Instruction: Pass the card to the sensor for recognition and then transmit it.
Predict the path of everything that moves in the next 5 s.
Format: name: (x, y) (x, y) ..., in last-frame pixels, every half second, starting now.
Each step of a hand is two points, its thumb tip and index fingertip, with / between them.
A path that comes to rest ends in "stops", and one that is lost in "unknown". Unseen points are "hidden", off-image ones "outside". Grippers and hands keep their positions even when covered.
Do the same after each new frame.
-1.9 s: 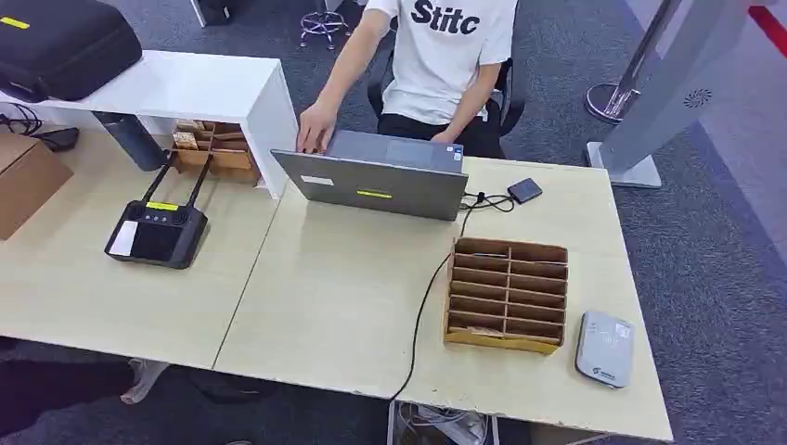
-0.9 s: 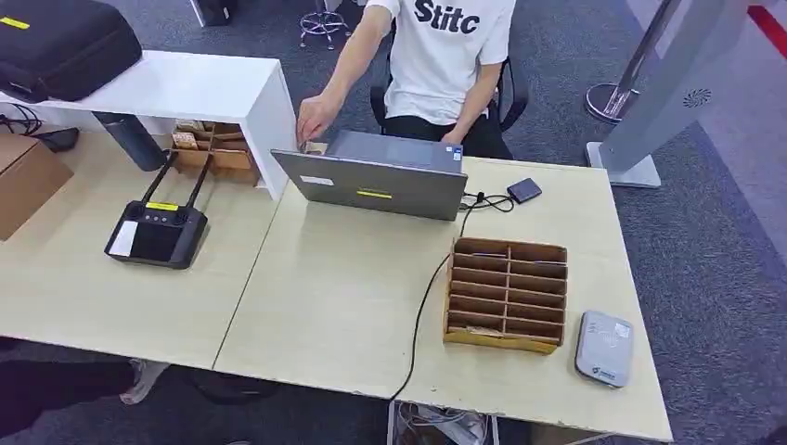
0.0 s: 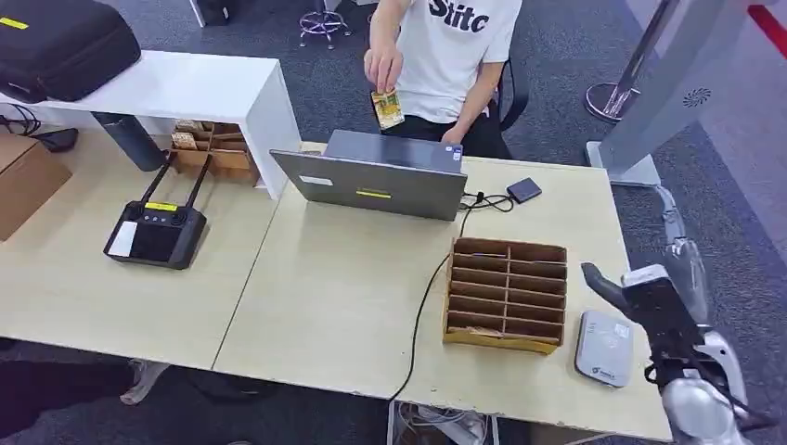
yellow patterned card: (387, 108) (481, 100) (498, 137) (505, 163) (502, 156) (503, 142) (507, 149) (561, 178) (630, 215) (662, 290) (636, 305)
human hand on the left: (391, 89)/(381, 92) (460, 82)/(471, 80) (485, 123)/(492, 121) (500, 156)/(507, 156) (495, 153)/(504, 153) (484, 139)/(495, 130) (477, 160)/(492, 133) (454, 117)/(461, 112) (424, 87)/(432, 97) (409, 100)/(413, 114) (409, 103)/(411, 118)
five-fingered robot hand: (587, 267)/(657, 187) (540, 252)/(577, 165) (512, 253)/(542, 170) (496, 244)/(529, 164) (502, 204)/(527, 143) (513, 160)/(515, 132) (523, 151)/(531, 133) (579, 183)/(588, 166) (651, 222)/(659, 207) (680, 297)/(690, 285) (654, 312)/(665, 301)

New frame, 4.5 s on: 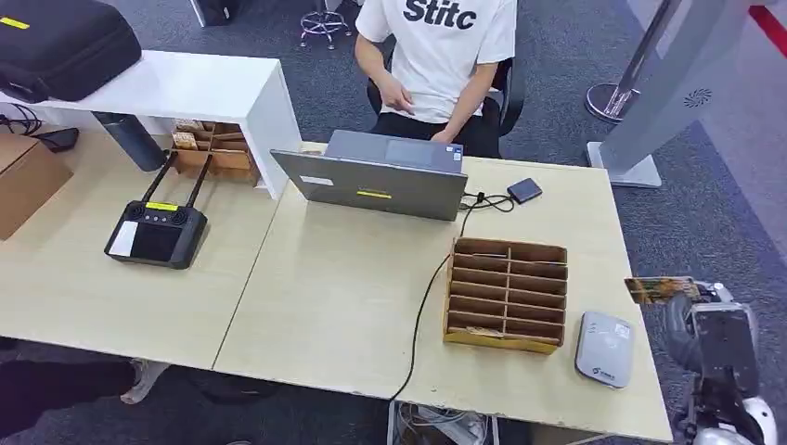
yellow patterned card: (662, 290) (636, 305) (610, 321) (603, 335) (608, 344) (614, 348) (621, 350) (623, 343) (628, 308) (603, 252) (536, 159)
human hand on the left: (409, 100)/(413, 114) (409, 103)/(411, 118) (408, 106)/(409, 122) (408, 106)/(409, 122) (408, 104)/(410, 118) (407, 101)/(410, 115) (407, 102)/(409, 115) (407, 102)/(409, 117) (418, 101)/(423, 115) (446, 106)/(456, 114) (454, 126)/(467, 120)
five-fingered robot hand: (680, 297)/(690, 285) (654, 312)/(665, 301) (627, 326)/(639, 316) (619, 342)/(631, 332) (624, 351)/(636, 342) (632, 353)/(642, 345) (637, 356)/(648, 346) (638, 351)/(649, 340) (643, 315)/(654, 304) (620, 259)/(632, 245) (550, 167)/(559, 148)

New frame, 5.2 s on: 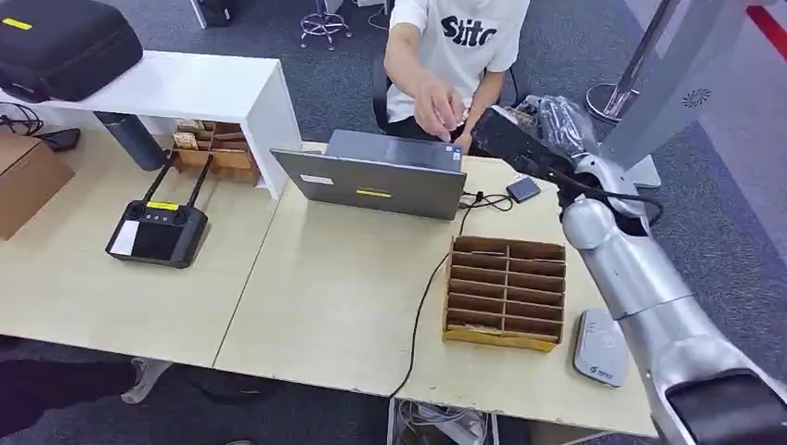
yellow patterned card: (510, 118) (501, 125) (494, 126) (363, 136) hidden hidden hidden hidden hidden hidden hidden
human hand on the left: (446, 135)/(459, 123) (469, 132)/(478, 129) (473, 127)/(480, 127) (360, 124)/(357, 130) (327, 136)/(317, 142) (322, 150)/(308, 154) (321, 149)/(307, 156) (325, 147)/(312, 153) stops
human hand on the right: (453, 145)/(456, 155) outside outside outside outside (437, 140)/(440, 150) stops
five-fingered robot hand: (520, 127)/(528, 104) (514, 130)/(514, 108) (510, 132)/(505, 109) (471, 143)/(499, 63) (512, 207)/(555, 118) (562, 268)/(611, 186) (550, 277)/(584, 197) (532, 288)/(557, 211) (519, 291)/(545, 215) (521, 291)/(546, 217) (531, 289)/(561, 216)

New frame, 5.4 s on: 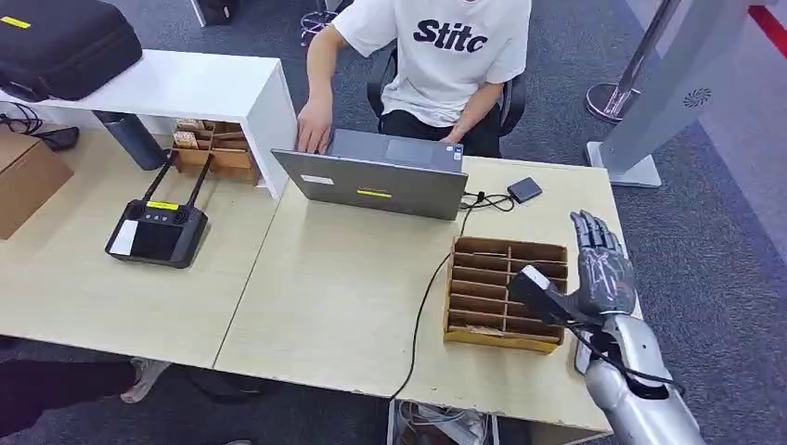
human hand on the left: (326, 145)/(314, 152) (326, 145)/(314, 152) (326, 145)/(314, 152) (327, 145)/(314, 152) (349, 132)/(341, 139) (358, 138)/(347, 145) (335, 145)/(323, 151) (326, 148)/(313, 154) (326, 148)/(312, 154) (351, 137)/(342, 144) (393, 120)/(392, 128)
human hand on the right: (440, 140)/(444, 150) (440, 140)/(444, 150) (440, 140)/(444, 150) (440, 140)/(444, 150) (440, 140)/(444, 150) (440, 140)/(444, 150) (474, 93)/(464, 103) (524, 175)/(533, 201) (546, 241)/(564, 271) (537, 213)/(552, 234) (525, 169)/(543, 179)
five-fingered robot hand: (539, 288)/(573, 215) (540, 288)/(573, 218) (562, 259)/(561, 250) (559, 259)/(557, 250) (569, 248)/(562, 240) (604, 198)/(593, 191) (577, 237)/(602, 165) (554, 265)/(584, 183) (540, 280)/(565, 207) stops

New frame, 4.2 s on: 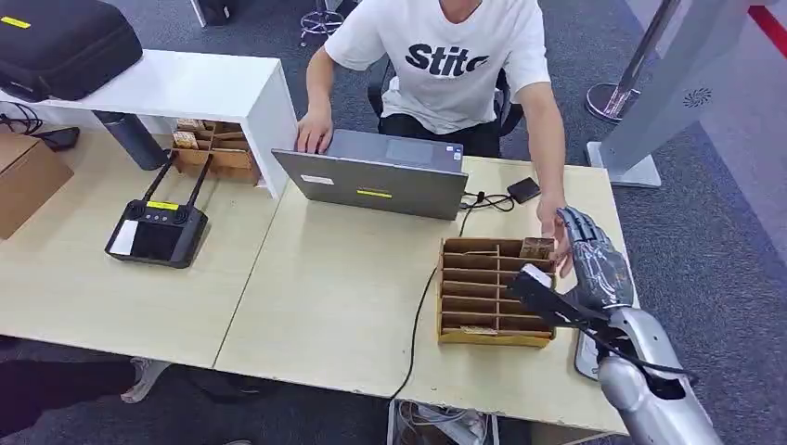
wooden slotted organizer: (496, 291) (496, 292) (496, 293) (496, 293) (496, 293) (496, 293) (495, 296) (493, 305) (491, 314) stops
brown card: (536, 250) (536, 251) (536, 253) (536, 253) (536, 253) (536, 253) (537, 254) (539, 256) (541, 257) (545, 234) (550, 175)
human hand on the left: (326, 148)/(312, 154) (368, 130)/(362, 138) (409, 113)/(412, 122) (425, 132)/(433, 139) (425, 132)/(433, 139) (425, 132)/(433, 139) (425, 132)/(433, 139) (425, 132)/(433, 139) (425, 132)/(433, 139) (436, 122)/(444, 131) (463, 99)/(471, 112)
human hand on the right: (545, 240)/(558, 267) (532, 195)/(548, 212) (520, 151)/(539, 157) (496, 162)/(504, 168) stops
five-fingered robot hand: (537, 284)/(562, 211) (537, 285)/(561, 209) (536, 285)/(561, 207) (528, 282)/(555, 204) (520, 282)/(547, 209) (531, 277)/(542, 230) (539, 270)/(539, 242) (543, 260)/(540, 239) (547, 251)/(542, 237) (553, 219)/(545, 209) (560, 156)/(553, 145)

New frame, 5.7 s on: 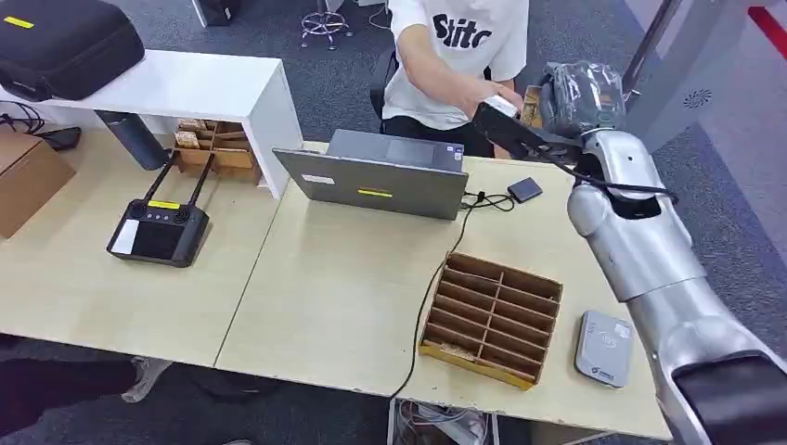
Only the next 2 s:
brown card: (535, 112) (525, 118) (507, 124) hidden hidden
human hand on the left: (514, 104)/(523, 103) (513, 119)/(519, 127) (476, 127)/(478, 136) (396, 135)/(388, 146) (323, 146)/(311, 154)
five-fingered robot hand: (546, 95)/(542, 84) (536, 101)/(532, 89) (501, 121)/(509, 77) (509, 130)/(552, 33) (551, 130)/(622, 17)

